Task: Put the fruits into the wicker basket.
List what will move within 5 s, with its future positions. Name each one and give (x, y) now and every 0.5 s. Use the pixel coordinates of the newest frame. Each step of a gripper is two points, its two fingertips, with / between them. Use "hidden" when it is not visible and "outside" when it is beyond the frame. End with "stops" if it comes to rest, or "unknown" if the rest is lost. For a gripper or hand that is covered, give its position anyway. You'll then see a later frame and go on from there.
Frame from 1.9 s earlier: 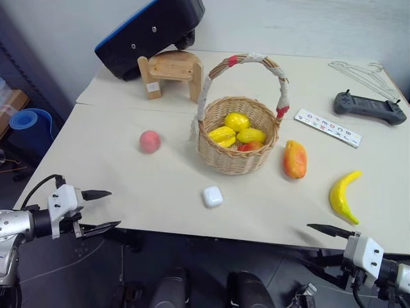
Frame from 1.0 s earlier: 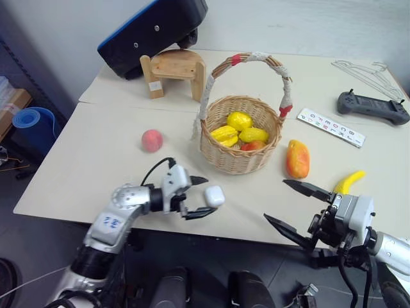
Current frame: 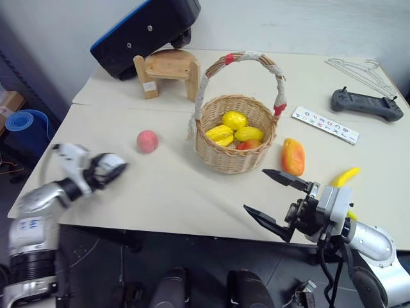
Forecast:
white earbud case: (113, 164) (90, 169) (72, 173) hidden hidden (72, 173) (72, 173) (72, 173) hidden hidden hidden
pink peach: (148, 141) (148, 141) (148, 141) (148, 141) (148, 141) (148, 136) (239, 109) (236, 134) stops
left gripper: (115, 155)/(128, 164) (78, 145)/(98, 156) (64, 137)/(87, 154) (143, 124)/(157, 142) (149, 127)/(157, 137) (152, 120)/(156, 135) (242, 90)/(250, 109) (210, 96)/(217, 130) (192, 119)/(197, 150) (173, 142)/(177, 171) (178, 142)/(183, 172)
right gripper: (262, 170)/(243, 205) (266, 166)/(247, 200) (270, 162)/(251, 196) (269, 155)/(249, 187) (274, 149)/(250, 178) (300, 144)/(272, 173) (319, 151)/(288, 175) (348, 175)/(311, 193) (343, 163)/(310, 178) (339, 152)/(309, 164) (301, 143)/(282, 150)

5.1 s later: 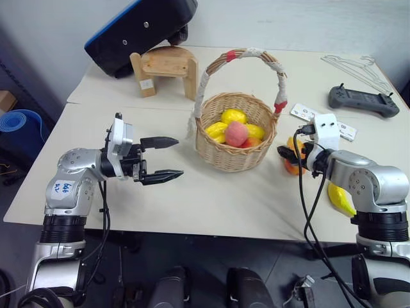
orange-red mango: (293, 157) (299, 158) (260, 127) (237, 115) (235, 126) (233, 137) stops
yellow banana: (340, 193) (340, 193) (340, 193) hidden hidden (340, 193) (340, 193) (343, 191) (312, 169) (236, 114) (225, 114)
left gripper: (179, 142)/(184, 172) (186, 139)/(190, 171) (181, 131)/(187, 161) (180, 129)/(188, 158) (195, 141)/(197, 172) (209, 154)/(207, 187) (209, 151)/(207, 186) (202, 151)/(203, 186) (194, 145)/(197, 178) (179, 133)/(189, 161) (175, 130)/(188, 157)
right gripper: (295, 142)/(277, 148) (299, 152)/(283, 166) (261, 125)/(244, 141) (257, 122)/(239, 141) (334, 184)/(314, 200) (409, 247)/(389, 259) (383, 196)/(351, 202) (346, 185)/(322, 193) (316, 175)/(302, 180) (246, 125)/(234, 138) (246, 113)/(232, 129)

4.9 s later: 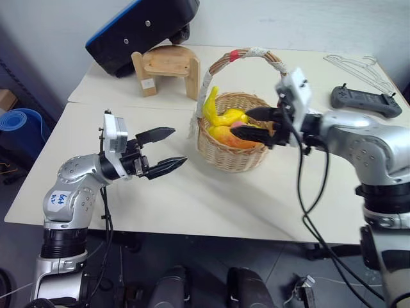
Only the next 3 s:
pink peach: (238, 132) (238, 135) (238, 138) (281, 145) (337, 152) (355, 157) (357, 158)
orange-red mango: (233, 137) (230, 139) (227, 142) (267, 146) (323, 147) (342, 148) (344, 148)
yellow banana: (224, 113) (228, 118) (232, 123) (281, 129) (343, 138) (365, 145) (367, 147)
wicker basket with fruit: (236, 128) (237, 130) (239, 132) (285, 136) (340, 143) (358, 148) (359, 149)
left gripper: (176, 130)/(188, 158) (175, 127)/(188, 155) (175, 123)/(188, 151) (183, 125)/(194, 153) (197, 125)/(206, 154) (189, 138)/(196, 167) (171, 158)/(177, 186)
right gripper: (245, 113)/(229, 130) (252, 112)/(240, 124) (259, 112)/(251, 118) (314, 115)/(308, 120) (378, 129)/(370, 133) (405, 155)/(391, 163) (409, 199)/(380, 211)

